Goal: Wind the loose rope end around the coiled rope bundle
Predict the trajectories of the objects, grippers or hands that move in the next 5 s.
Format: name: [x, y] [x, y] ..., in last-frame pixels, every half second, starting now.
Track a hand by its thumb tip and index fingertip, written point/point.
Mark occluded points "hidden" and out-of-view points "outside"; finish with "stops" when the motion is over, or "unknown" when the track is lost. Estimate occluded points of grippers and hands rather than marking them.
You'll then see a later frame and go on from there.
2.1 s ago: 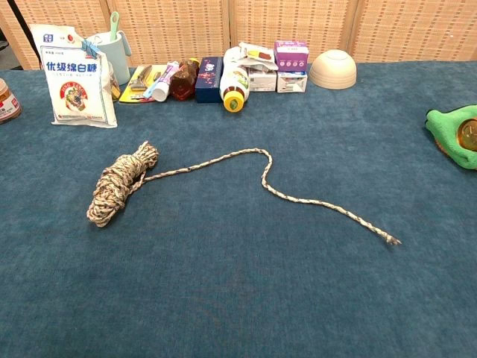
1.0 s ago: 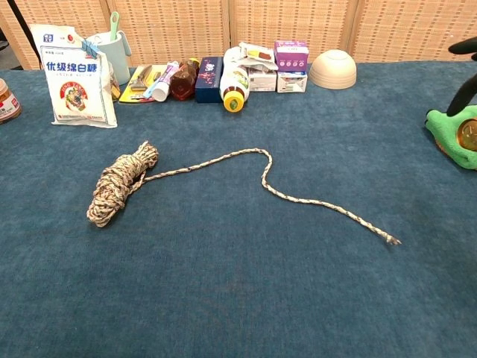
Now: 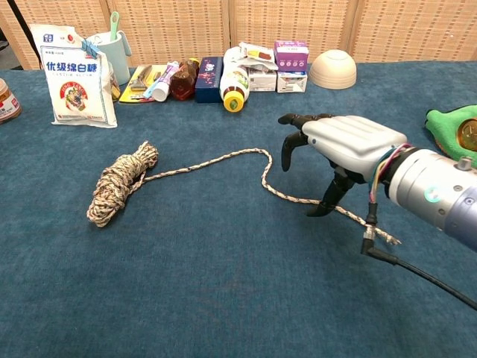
left robot hand: outside outside outside outside outside outside outside outside outside [70, 192]/[87, 100] [121, 203]/[138, 117]
right robot hand: [308, 214]/[285, 170] [306, 215]/[290, 178] [304, 213]/[294, 186] [305, 207]/[299, 188] [305, 206]/[301, 193] [304, 206]/[303, 199] [304, 204]/[302, 198] [305, 192]/[304, 188] [319, 177]/[318, 172] [332, 167]/[332, 162] [340, 165]/[340, 160]

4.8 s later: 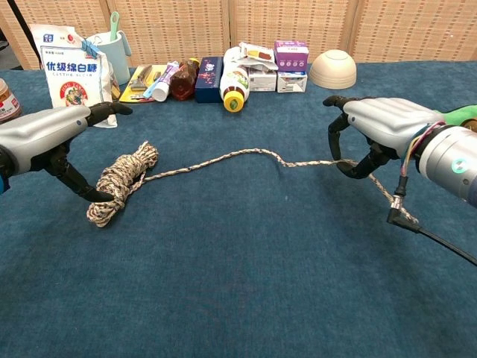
beige speckled rope bundle: [121, 182] [121, 182] [117, 168] [118, 163] [118, 163] [124, 154] [132, 132] [149, 100] [190, 103] [206, 118] [218, 135]
left robot hand: [113, 198]/[132, 111] [133, 210]/[147, 125] [103, 189]/[108, 111] [90, 189]/[98, 119] [90, 196]/[98, 131] [97, 175]/[107, 145] [106, 147]/[114, 121] [121, 115]/[131, 86] [162, 111]/[175, 86] [178, 123]/[193, 100] [190, 139]/[207, 117]
right robot hand: [338, 165]/[338, 160] [343, 165]/[343, 160] [343, 163]/[343, 158] [344, 161]/[344, 157] [347, 159]/[348, 154] [347, 159]/[347, 154] [348, 155]/[349, 150] [342, 142]/[342, 138] [320, 84]/[320, 78] [294, 14]/[294, 13] [250, 0]/[248, 0]

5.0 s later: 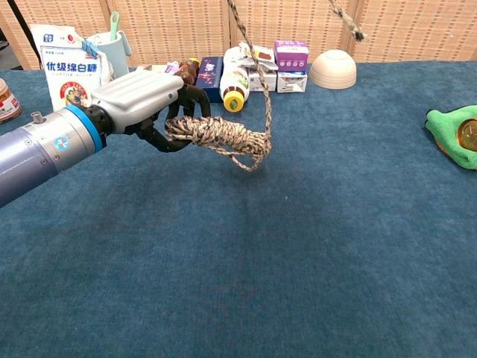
beige speckled rope bundle: [218, 135] [241, 152] [254, 149] [253, 69] [268, 31] [275, 33] [275, 47] [274, 87] [270, 115] [273, 121] [281, 74]
left robot hand: [190, 139]/[207, 117] [206, 157]/[229, 132] [210, 155]/[239, 127] [203, 87]/[229, 48] [225, 51]/[225, 17] [236, 53]/[246, 17] [238, 73]/[255, 38] [236, 103]/[256, 71] [232, 125]/[254, 95] [229, 133]/[255, 100] [233, 94]/[258, 53]
right robot hand: [250, 0]/[248, 0] [250, 0]/[248, 0] [277, 0]/[276, 0] [323, 39]/[325, 34] [323, 85]/[324, 80] [328, 98]/[328, 92] [322, 84]/[322, 77] [297, 16]/[296, 15] [282, 0]/[281, 0] [298, 8]/[298, 7] [316, 52]/[318, 46]

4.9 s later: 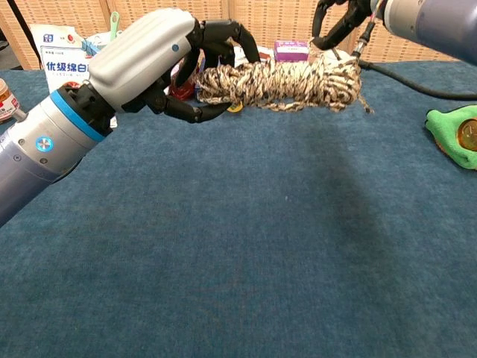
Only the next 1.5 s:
beige speckled rope bundle: [279, 84] [286, 35] [294, 33] [300, 31]
left robot hand: [230, 104]/[256, 63] [243, 57]/[262, 15] [251, 53]/[268, 12] [257, 51]/[273, 10]
right robot hand: [313, 42]/[315, 36] [330, 95]/[328, 88] [335, 111]/[333, 105] [339, 125]/[338, 119]

